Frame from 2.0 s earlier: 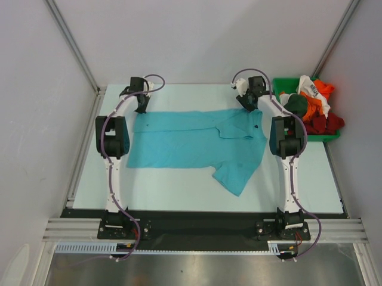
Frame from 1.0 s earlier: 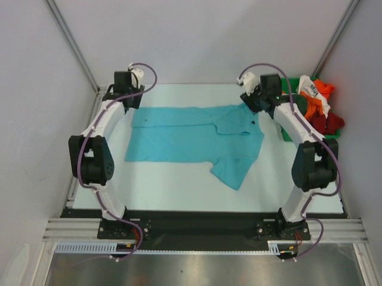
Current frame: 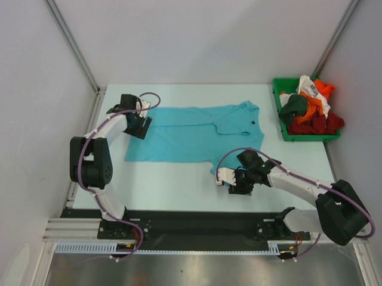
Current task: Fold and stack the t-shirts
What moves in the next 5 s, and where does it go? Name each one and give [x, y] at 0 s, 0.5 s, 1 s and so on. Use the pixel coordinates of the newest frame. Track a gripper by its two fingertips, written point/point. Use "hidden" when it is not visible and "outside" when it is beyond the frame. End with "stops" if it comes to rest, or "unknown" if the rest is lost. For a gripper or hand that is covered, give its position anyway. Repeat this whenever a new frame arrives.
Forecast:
turquoise t-shirt: [200, 138] [200, 138] [200, 138] [200, 138] [201, 137] [200, 134] [201, 130] [202, 127] [202, 125] [200, 123] [199, 124]
robot's left gripper: [130, 133]/[143, 138] [121, 142]/[135, 144] [123, 152]/[131, 151] [125, 158]/[130, 158] [128, 158]/[128, 158] [128, 147]/[128, 147] [129, 136]/[129, 136] [130, 127]/[130, 127] [132, 124]/[132, 124] [127, 119]/[134, 120] [135, 123]/[142, 124]
robot's right gripper: [237, 193]/[236, 182] [235, 187]/[235, 187] [237, 186]/[237, 186] [238, 186]/[238, 186] [241, 184]/[241, 184] [243, 152]/[243, 152] [248, 132]/[248, 132] [249, 121]/[249, 121] [245, 108]/[245, 108] [243, 99]/[246, 95] [230, 116]/[233, 110]

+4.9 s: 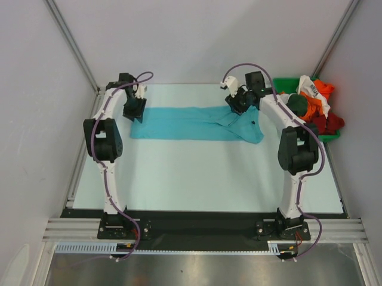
robot's left gripper: [135, 121]/[142, 122] [137, 130]/[143, 131] [137, 130]/[143, 131] [137, 130]/[143, 131] [137, 132]/[143, 132] [131, 132]/[139, 137] [134, 129]/[139, 135] [135, 134]/[140, 139] [134, 136]/[137, 139] [132, 145]/[132, 145] [136, 167]/[136, 167]
robot's right gripper: [232, 111]/[236, 105] [228, 128]/[231, 122] [227, 126]/[230, 121] [225, 111]/[225, 111] [224, 114]/[227, 108] [236, 121]/[241, 115] [235, 127]/[240, 122] [238, 127]/[243, 121] [237, 127]/[242, 121] [250, 120]/[259, 114] [246, 118]/[255, 115]

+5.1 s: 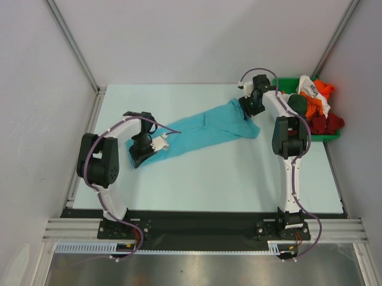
turquoise t-shirt: [196, 132] [195, 137] [196, 142] [199, 146] [201, 151] [201, 153] [201, 154] [200, 154] [200, 154] [203, 151] [209, 143]
robot's left gripper: [137, 167]/[137, 167] [143, 178]/[143, 178] [148, 186]/[148, 187] [168, 192]/[168, 193] [191, 203]/[192, 205] [181, 164]/[185, 174] [180, 118]/[190, 124] [177, 110]/[188, 113] [177, 116]/[188, 119] [176, 119]/[187, 122] [172, 114]/[184, 118]
robot's right gripper: [245, 118]/[252, 115] [241, 112]/[241, 112] [235, 104]/[235, 104] [218, 98]/[218, 98] [220, 96]/[225, 93] [237, 84]/[248, 80] [240, 132]/[250, 128] [243, 122]/[252, 119] [245, 116]/[245, 116] [242, 106]/[242, 106] [244, 96]/[251, 94]

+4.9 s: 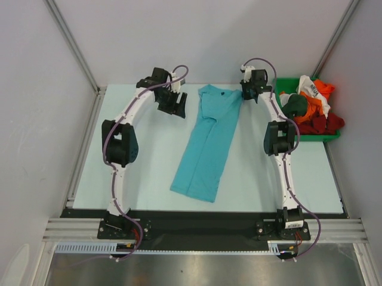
turquoise t-shirt: [209, 143] [209, 143] [209, 143] [209, 143] [209, 143] [209, 143] [209, 143] [211, 141] [214, 131] [215, 125] [216, 124]
robot's left gripper: [173, 114]/[185, 117] [172, 136]/[182, 138] [169, 168]/[177, 167] [167, 183]/[176, 183] [168, 187]/[176, 186] [172, 188]/[176, 188] [175, 188]/[175, 188] [176, 186]/[176, 186] [181, 163]/[181, 163] [187, 140]/[187, 140] [190, 128]/[190, 128]
robot's right gripper: [244, 96]/[245, 96] [246, 102]/[257, 99] [234, 135]/[243, 135] [219, 179]/[227, 182] [213, 192]/[220, 196] [208, 192]/[215, 196] [212, 197]/[212, 197] [221, 191]/[221, 191] [221, 173]/[221, 173] [225, 152]/[225, 152] [228, 145]/[228, 145]

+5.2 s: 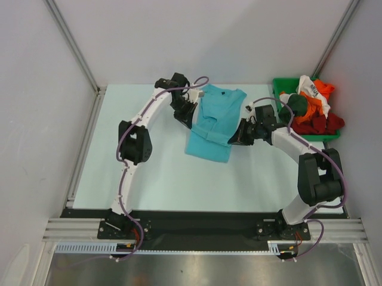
turquoise t-shirt: [216, 123] [217, 123] [217, 123] [217, 123] [217, 123] [217, 123] [217, 125] [217, 130] stops
robot's left gripper: [191, 128]/[191, 128] [185, 110]/[195, 115] [175, 146]/[186, 148] [180, 149]/[190, 149] [184, 150]/[190, 150] [190, 151]/[191, 150] [190, 154]/[190, 154] [196, 156]/[196, 156] [191, 158]/[191, 158] [191, 154]/[191, 154] [190, 149]/[190, 149]
robot's right gripper: [229, 142]/[229, 142] [231, 130]/[236, 132] [229, 162]/[236, 165] [224, 159]/[231, 162] [222, 156]/[228, 159] [224, 159]/[226, 159] [229, 158]/[229, 158] [235, 157]/[235, 157] [239, 157]/[239, 157] [240, 155]/[240, 155] [238, 153]/[238, 153]

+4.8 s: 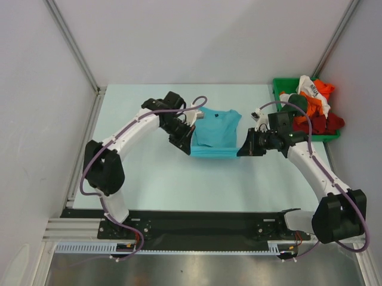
turquoise t-shirt: [215, 133] [217, 132] [216, 128] [216, 127] [216, 127] [216, 127] [204, 124] [170, 114] [139, 111] [107, 110] [105, 109]
robot's left gripper: [189, 153]/[189, 153] [195, 126]/[195, 126] [179, 94]/[193, 97] [184, 118]/[195, 117] [191, 123]/[199, 120] [200, 125]/[205, 123] [197, 125]/[197, 125] [154, 115]/[154, 115] [122, 113]/[122, 113] [90, 110]/[90, 110] [91, 108]/[91, 108]
robot's right gripper: [238, 154]/[238, 154] [238, 133]/[238, 133] [234, 107]/[241, 107] [232, 114]/[238, 115] [229, 122]/[236, 123] [228, 122]/[235, 123] [229, 121]/[237, 121] [240, 108]/[248, 107] [240, 113]/[248, 112] [237, 118]/[245, 116] [233, 121]/[241, 120]

